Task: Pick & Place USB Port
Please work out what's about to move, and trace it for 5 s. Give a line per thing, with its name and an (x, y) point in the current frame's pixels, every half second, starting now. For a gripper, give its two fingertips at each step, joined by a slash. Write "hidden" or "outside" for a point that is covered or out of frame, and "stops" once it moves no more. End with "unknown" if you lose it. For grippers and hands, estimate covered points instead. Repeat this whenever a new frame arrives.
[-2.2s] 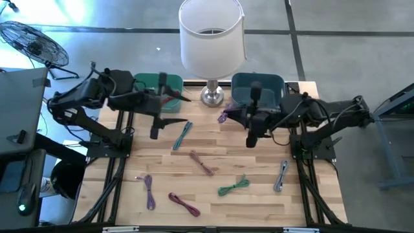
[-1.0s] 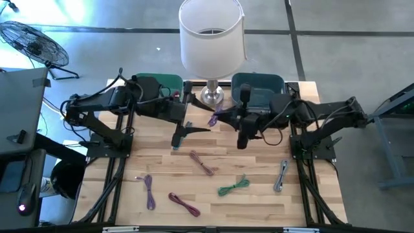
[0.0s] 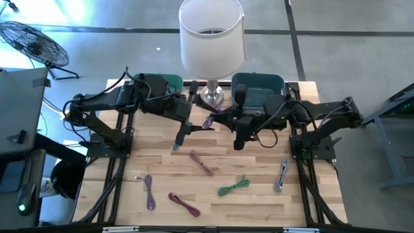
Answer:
purple USB cable: (212, 116) (212, 113) (186, 103) hidden hidden hidden (160, 99) (164, 100) stops
robot's left gripper: (219, 113)/(215, 129) (217, 120)/(216, 121) (195, 107)/(194, 108) (151, 89)/(151, 89) (148, 85)/(148, 85) (153, 82)/(153, 83) (155, 82)/(155, 88) (148, 84)/(148, 92) (154, 103)/(154, 110) (159, 119)/(161, 127) (170, 128)/(174, 135)
robot's right gripper: (211, 118)/(211, 117) (211, 117)/(211, 116) (219, 109)/(222, 100) (239, 94)/(244, 85) (253, 88)/(259, 80) (256, 86)/(263, 77) (257, 85)/(264, 77) (257, 86)/(264, 78) (258, 88)/(265, 80) (263, 90)/(271, 82) (269, 101)/(276, 93)

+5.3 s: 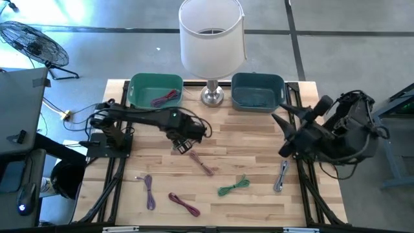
teal USB cable: (182, 135) (182, 135) (182, 135) (181, 140) (180, 145) (184, 140) (187, 128) (194, 128) (203, 131) stops
robot's left gripper: (172, 130)/(177, 137) (175, 129)/(179, 136) (175, 138)/(179, 143) (176, 138)/(180, 143) (176, 149)/(176, 150) (177, 149)/(177, 150) (189, 132)/(189, 133) (198, 132)/(198, 134) (210, 135)/(210, 136) (211, 137)/(211, 138) (211, 139)/(210, 140)
robot's right gripper: (272, 114)/(279, 105) (276, 120)/(282, 111) (276, 120)/(282, 111) (275, 122)/(281, 112) (275, 122)/(281, 113) (280, 129)/(285, 120) (285, 132)/(290, 121) (267, 129)/(270, 111) (236, 137)/(238, 121) (219, 140)/(220, 124) (212, 138)/(212, 123)

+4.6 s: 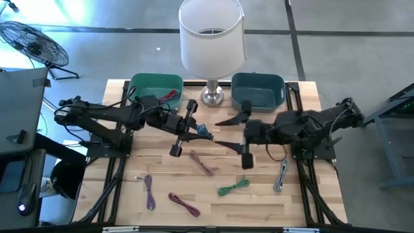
teal USB cable: (204, 132) (205, 132) (206, 131) (205, 131) (206, 131) (243, 106) (267, 85) (265, 82) (257, 85) (255, 91) (254, 97)
robot's left gripper: (211, 137)/(211, 138) (211, 139)/(210, 140) (211, 138)/(210, 139) (211, 138)/(210, 139) (207, 135)/(204, 143) (187, 131)/(183, 140) (182, 114)/(180, 124) (176, 105)/(176, 115) stops
robot's right gripper: (216, 140)/(216, 125) (211, 139)/(210, 124) (206, 141)/(205, 126) (205, 132)/(205, 130) (207, 128)/(207, 127) (246, 105)/(246, 104) (275, 89)/(276, 89) (276, 85)/(276, 84) (276, 82)/(276, 82) (274, 82)/(274, 81) (268, 82)/(268, 80)

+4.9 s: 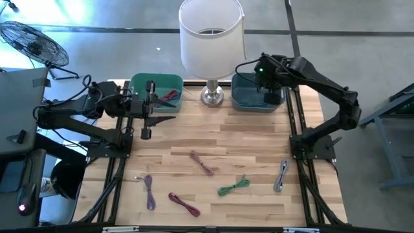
robot's left gripper: (177, 108)/(176, 117) (177, 109)/(176, 118) (177, 111)/(176, 121) (177, 113)/(176, 122) (177, 115)/(175, 124) (176, 119)/(174, 127) (175, 124)/(173, 132) (178, 128)/(176, 136) (179, 129)/(176, 137) (179, 130)/(176, 137) (177, 134)/(174, 141)
robot's right gripper: (269, 82)/(269, 81) (268, 83)/(269, 78) (262, 117)/(262, 115) (257, 140)/(257, 137) (255, 150)/(253, 142) (254, 171)/(250, 164) (248, 179)/(243, 172) (244, 182)/(239, 176) (243, 186)/(239, 180) (245, 190)/(240, 183) (243, 182)/(243, 182)

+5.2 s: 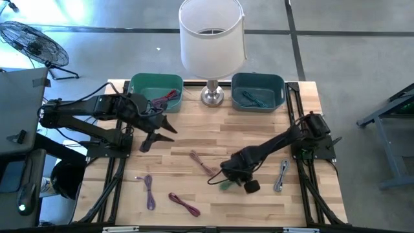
green USB cable: (234, 181) (223, 139) (216, 131) (213, 127) (211, 127) (208, 127) (206, 127) (193, 118) (180, 109) hidden hidden
robot's left gripper: (177, 134)/(174, 141) (183, 127)/(181, 135) (204, 122)/(202, 131) (212, 125)/(210, 134) (213, 120)/(211, 129) (214, 119)/(212, 128) (213, 122)/(211, 131) (212, 123)/(212, 124) (194, 110)/(194, 110) (158, 96)/(159, 96) (152, 91)/(152, 92)
robot's right gripper: (243, 176)/(243, 176) (234, 140)/(234, 139) (226, 126)/(226, 126) (220, 121)/(220, 121) (218, 121)/(218, 120) (217, 122)/(217, 122) (214, 120)/(214, 120) (213, 119)/(213, 118) (223, 111)/(225, 103) (238, 105)/(241, 95) (238, 107)/(241, 97)

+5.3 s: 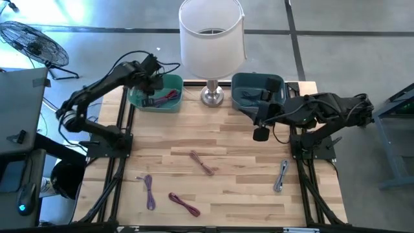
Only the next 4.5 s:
robot's left gripper: (152, 91)/(153, 92) (156, 95)/(156, 96) (157, 96)/(157, 97) (155, 97)/(155, 100) (151, 118)/(151, 120) (149, 138)/(149, 140) (142, 157)/(143, 161) (135, 167)/(137, 170) (140, 181)/(143, 183) (139, 186)/(144, 191)
robot's right gripper: (239, 109)/(241, 99) (240, 111)/(242, 101) (240, 113)/(242, 103) (240, 115)/(241, 106) (239, 114)/(241, 104) (239, 117)/(240, 107) (238, 116)/(239, 106) (238, 117)/(239, 107) (239, 128)/(238, 118) (244, 139)/(241, 130)

